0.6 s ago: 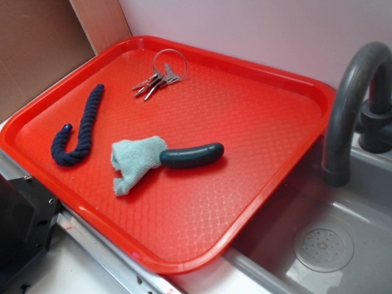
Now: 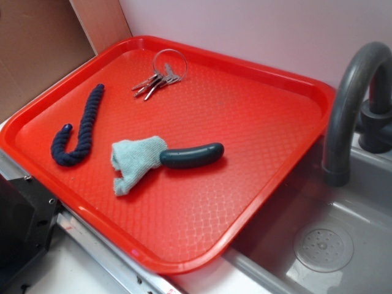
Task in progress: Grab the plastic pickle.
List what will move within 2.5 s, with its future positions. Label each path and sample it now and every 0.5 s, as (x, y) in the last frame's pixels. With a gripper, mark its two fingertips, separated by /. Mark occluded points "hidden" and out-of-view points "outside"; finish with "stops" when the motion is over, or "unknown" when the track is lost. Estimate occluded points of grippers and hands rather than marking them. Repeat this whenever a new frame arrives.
robot's right gripper: outside (67, 16)/(78, 39) (142, 67)/(155, 99) (173, 117)/(186, 151) (188, 149)/(197, 187) (189, 156)/(197, 180)

